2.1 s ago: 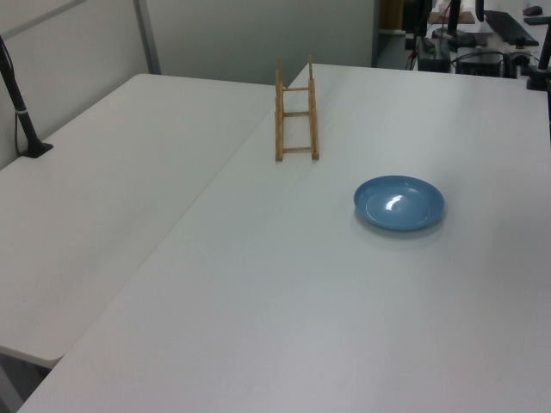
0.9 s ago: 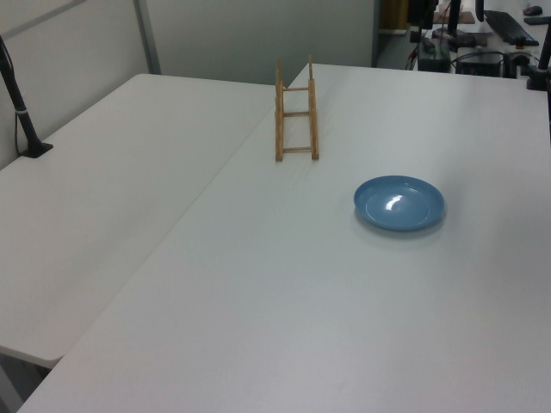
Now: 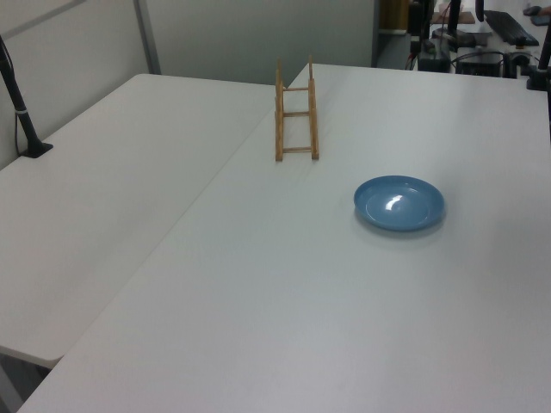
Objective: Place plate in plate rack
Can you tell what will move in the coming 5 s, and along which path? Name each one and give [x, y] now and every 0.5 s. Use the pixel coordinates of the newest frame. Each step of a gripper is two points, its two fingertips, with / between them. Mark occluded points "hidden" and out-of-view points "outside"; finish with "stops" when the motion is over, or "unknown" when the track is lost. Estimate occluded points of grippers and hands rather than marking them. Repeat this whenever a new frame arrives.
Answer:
blue plate: [399, 203] [399, 203] [399, 203] [399, 203] [399, 203] [399, 203] [395, 203] [389, 199] [376, 171] [349, 118] [320, 64]
gripper: [424, 39]/[416, 52] [415, 74]/[410, 88] [406, 111]/[404, 122] [398, 137]/[398, 147] [392, 163]/[392, 173] [391, 175]/[392, 184] [389, 182]/[389, 186] [387, 178]/[388, 180] [381, 149]/[381, 150] [354, 91]/[355, 92] [336, 31]/[335, 33]

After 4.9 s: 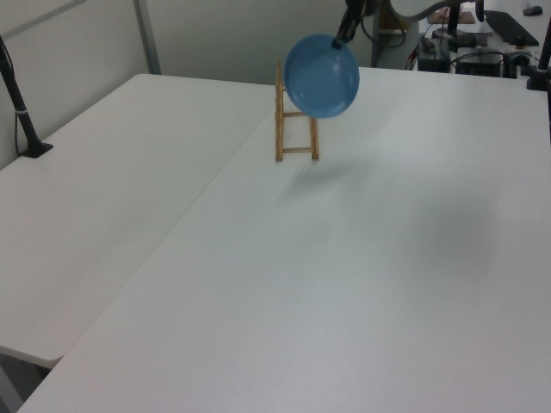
blue plate: [321, 76] [315, 33] [314, 30] [318, 33] [313, 41] [308, 43] [303, 51] [300, 60] [299, 67] [296, 72] [294, 73]
gripper: [336, 46]/[336, 48] [336, 1]/[336, 3] [339, 2]/[338, 4] [344, 4]/[342, 6] [337, 16]/[336, 17] [333, 16]/[331, 18] [328, 25]/[327, 26] [323, 33]/[322, 35] [322, 42]/[320, 43] [323, 38]/[317, 47] [320, 31]/[308, 45]

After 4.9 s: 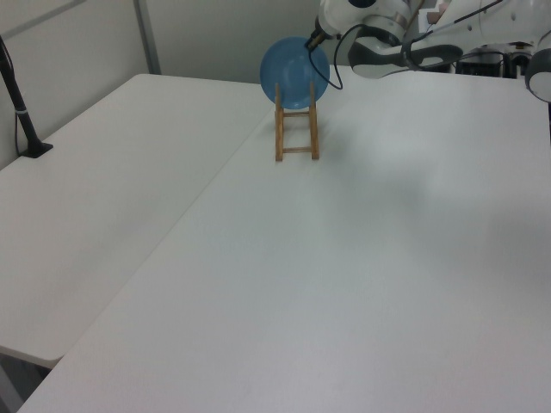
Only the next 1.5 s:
gripper: [322, 35]/[312, 46] [319, 18]/[294, 35] [364, 68]/[339, 84] [409, 61]/[393, 77]

